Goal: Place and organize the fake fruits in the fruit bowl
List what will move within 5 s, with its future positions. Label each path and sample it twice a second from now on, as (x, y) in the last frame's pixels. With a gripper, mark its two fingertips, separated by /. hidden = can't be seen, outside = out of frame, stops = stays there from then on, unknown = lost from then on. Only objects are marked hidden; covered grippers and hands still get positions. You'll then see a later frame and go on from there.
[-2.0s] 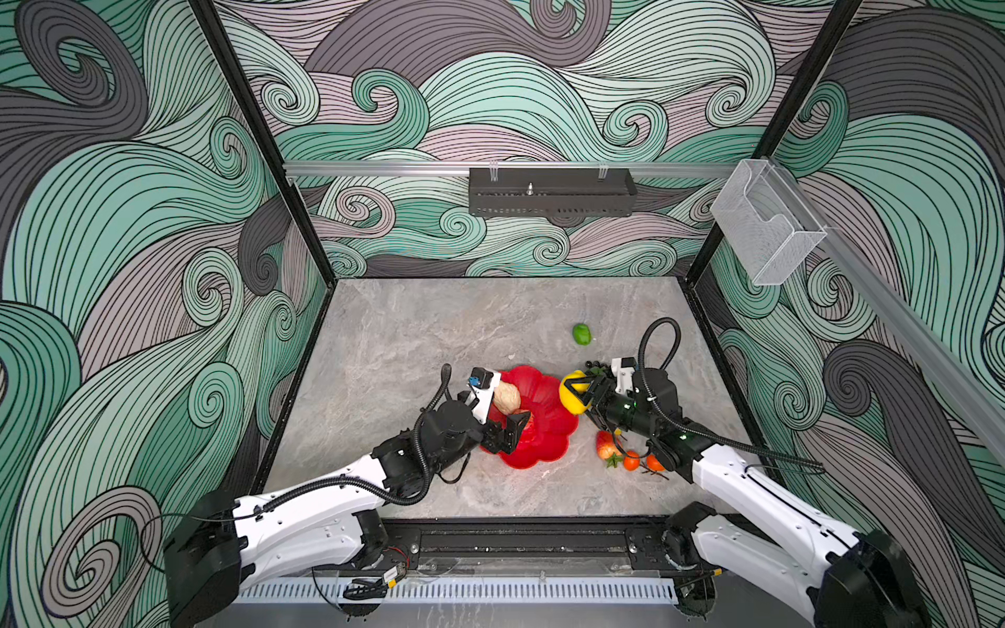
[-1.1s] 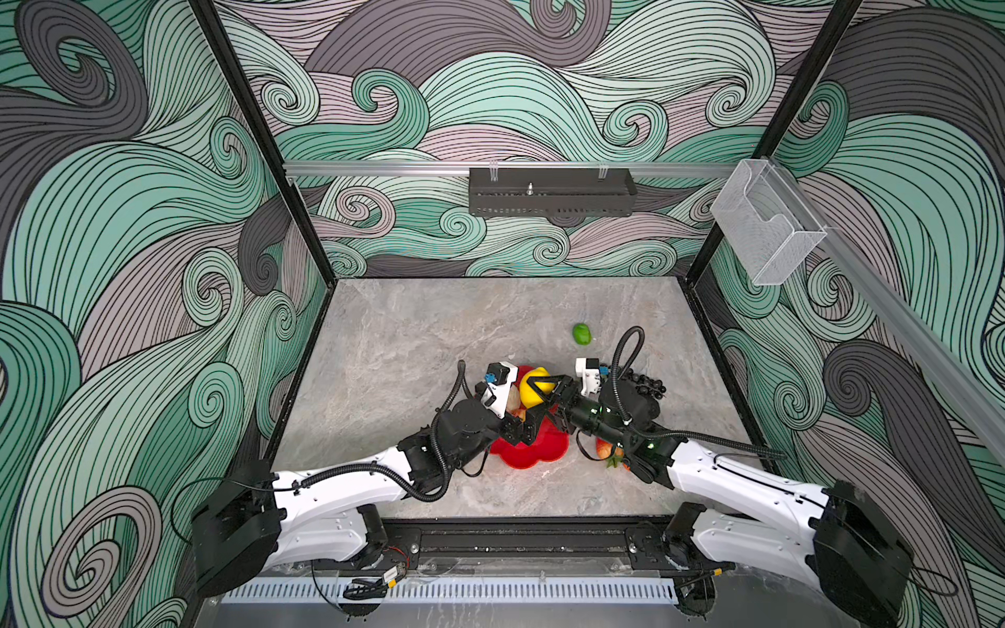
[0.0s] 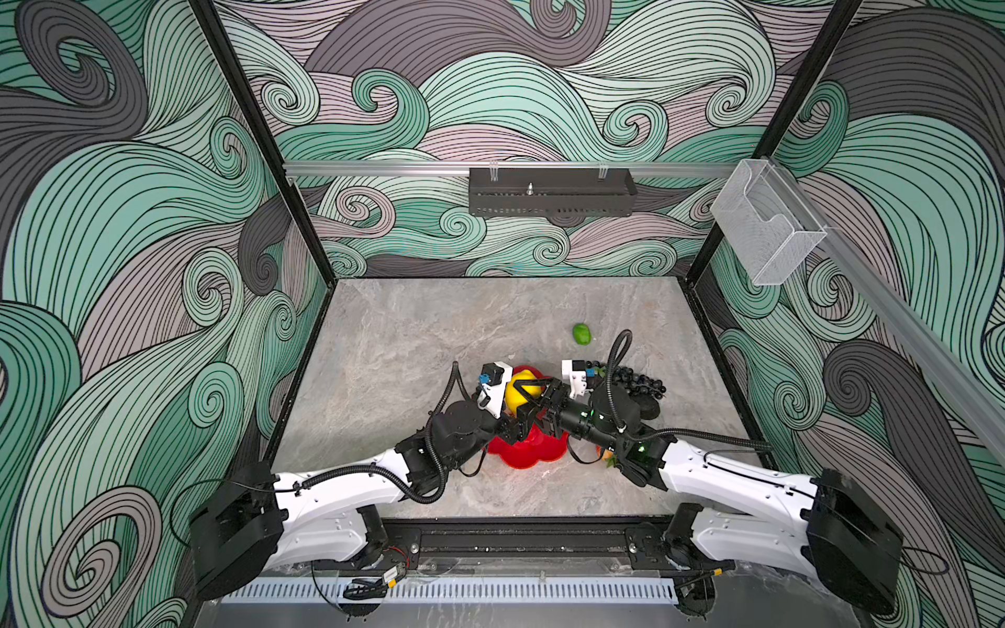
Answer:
yellow lemon: (523, 389) (520, 390) (524, 394) (543, 396) hidden hidden hidden (535, 405) stops
robot's left gripper: (514, 382)/(540, 398) (514, 385)/(536, 399) (507, 389)/(530, 404) (540, 398)/(562, 415) (541, 391)/(562, 409) (535, 389)/(554, 406) (530, 391)/(550, 409) (526, 392)/(549, 413) (524, 391)/(549, 414) (524, 382)/(555, 404) (462, 386)/(500, 400)
robot's right gripper: (515, 385)/(519, 401) (515, 384)/(522, 404) (570, 374)/(587, 389) (603, 403)/(635, 409) (611, 415)/(645, 419) (611, 410)/(644, 415) (611, 410)/(644, 414) (611, 410)/(644, 414) (611, 410)/(644, 415) (615, 400)/(652, 410) (620, 386)/(658, 396)

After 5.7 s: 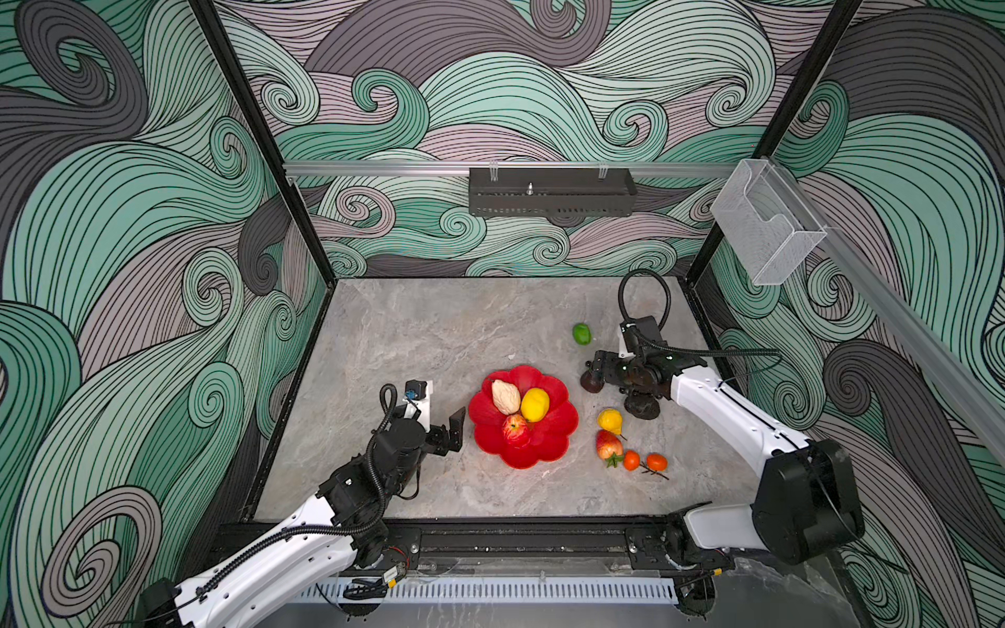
dark mangosteen with green cap: (592, 378) (592, 378) (592, 378) (592, 378) (582, 385) (569, 396) (550, 419) (535, 427) (526, 431) stops
robot's left gripper: (424, 402)/(464, 410) (425, 402)/(465, 409) (426, 402)/(466, 409) (426, 402)/(466, 410) (428, 404)/(468, 412) (461, 389)/(496, 397) (503, 390)/(524, 398) (516, 403)/(529, 409) (522, 412)/(536, 419) stops
robot's right gripper: (592, 368)/(624, 375) (584, 377)/(612, 385) (578, 377)/(602, 387) (580, 379)/(599, 387) (566, 377)/(587, 377) (555, 406)/(573, 398) (536, 431)/(551, 415) (522, 443)/(535, 423) (514, 444)/(526, 424) stops

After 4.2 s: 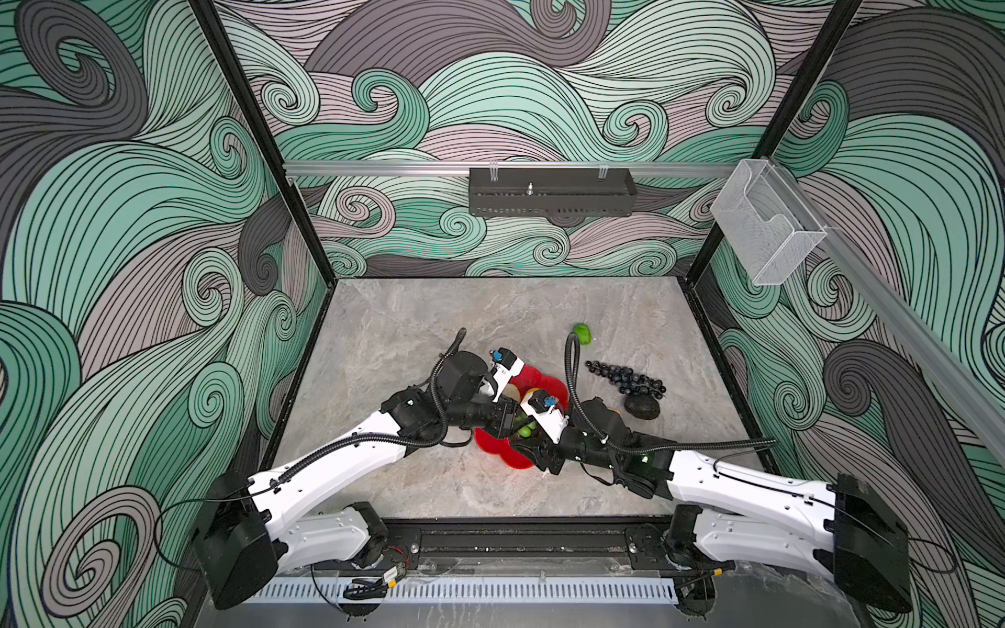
dark mangosteen with green cap: (525, 432) (523, 430) (523, 430) hidden hidden hidden hidden hidden hidden (499, 418) (499, 418)
robot's left gripper: (523, 413)/(534, 420) (527, 416)/(530, 418) (527, 415)/(529, 416) (504, 404)/(507, 405) (486, 394)/(489, 395) (488, 397)/(491, 398) (491, 400)/(495, 400) (493, 400)/(500, 401) (490, 397)/(500, 398) (446, 395)/(474, 397) (413, 406)/(453, 406)
robot's right gripper: (511, 444)/(523, 424) (510, 446)/(522, 427) (511, 446)/(525, 426) (532, 437)/(559, 404) (547, 439)/(577, 410) (547, 438)/(578, 410) (547, 438)/(578, 410) (547, 437)/(578, 410) (551, 434)/(582, 409) (587, 398)/(626, 394) (629, 393)/(666, 409)

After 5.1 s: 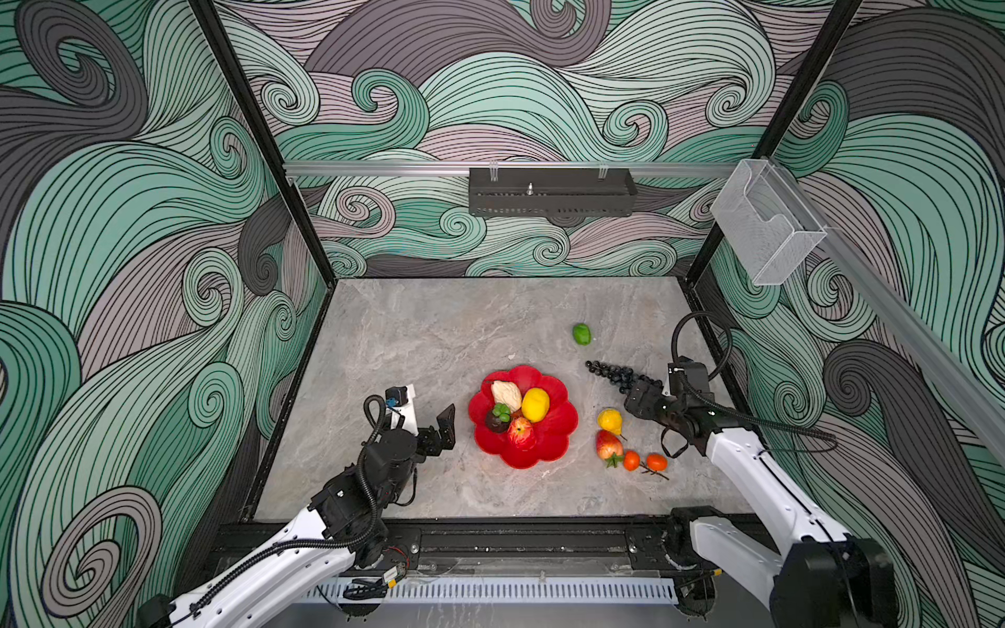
dark avocado: (642, 405) (639, 403) (638, 403) (630, 403) (622, 402) (619, 403) (621, 402) (603, 396) (568, 395) (536, 410) (523, 413)
robot's left gripper: (413, 406)/(454, 407) (415, 407)/(455, 408) (415, 406)/(454, 408) (414, 408)/(454, 409) (416, 409)/(455, 410) (415, 408)/(454, 409) (415, 409)/(454, 409) (416, 410)/(456, 410) (458, 397)/(493, 398) (493, 399)/(524, 401) (512, 403)/(528, 404)
robot's right gripper: (629, 394)/(666, 411) (619, 397)/(653, 414) (629, 391)/(666, 409) (611, 393)/(644, 409) (606, 405)/(636, 416) (608, 402)/(636, 412) (608, 405)/(628, 412) (606, 390)/(626, 396) (550, 400)/(565, 398) (519, 422)/(532, 413) (511, 422)/(525, 411)

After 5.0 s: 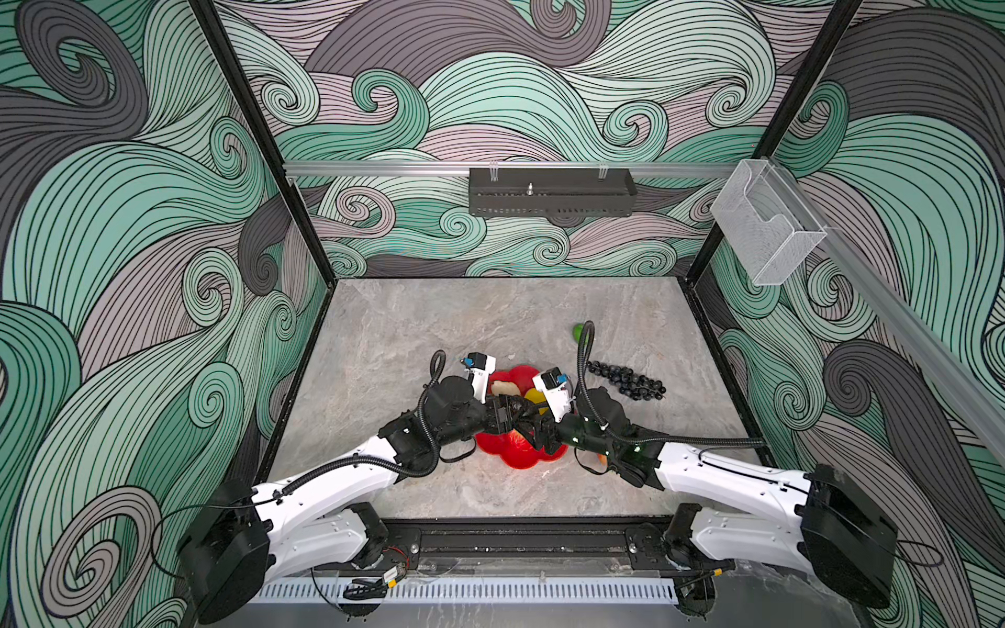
dark avocado: (523, 413) (523, 413) (524, 409) (537, 402) (548, 407) (553, 416) stops
robot's left gripper: (511, 403)/(529, 403) (514, 403)/(526, 404) (511, 391)/(526, 395) (537, 390)/(552, 397) (556, 403)/(570, 412) (547, 409)/(561, 419) (546, 408)/(565, 423) (545, 407)/(565, 424) (527, 398)/(553, 416) (457, 401)/(491, 413) (443, 403)/(478, 412)
robot's right gripper: (511, 422)/(525, 410) (510, 422)/(525, 410) (528, 422)/(557, 401) (580, 425)/(616, 414) (585, 422)/(622, 412) (587, 423)/(624, 414) (587, 424)/(624, 414) (587, 424)/(624, 414) (598, 414)/(637, 415) (592, 391)/(627, 395) (578, 331)/(605, 337)

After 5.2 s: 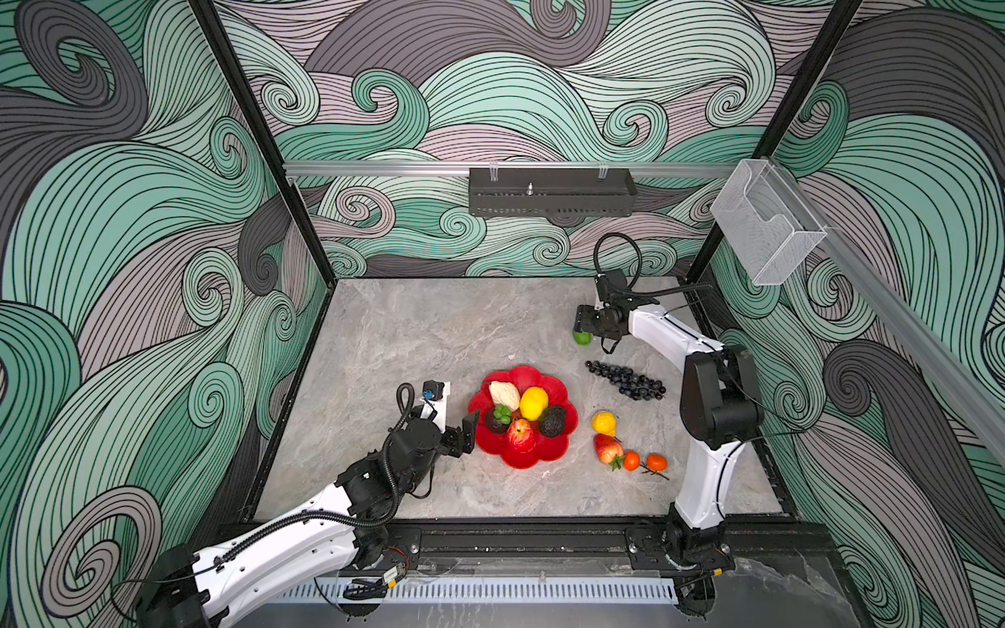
green lime: (581, 334) (581, 334) (583, 336) (579, 351) (575, 367) (570, 378) (562, 382) (556, 384) (550, 389) (546, 405) (557, 425)
robot's left gripper: (443, 403)/(478, 411) (440, 401)/(475, 408) (439, 402)/(473, 407) (446, 401)/(481, 407) (512, 381)/(544, 400) (545, 370)/(577, 394) (546, 371)/(574, 390) (545, 371)/(573, 390) (544, 375)/(565, 390) (534, 403)/(552, 422) (547, 424)/(561, 444)
robot's right gripper: (577, 323)/(602, 328) (574, 326)/(595, 330) (575, 332)/(590, 336) (579, 335)/(591, 346) (575, 358)/(579, 373) (565, 367)/(567, 382) (562, 368)/(563, 384) (552, 373)/(553, 388) (553, 375)/(557, 394) (597, 384)/(620, 399) (606, 407)/(638, 414)

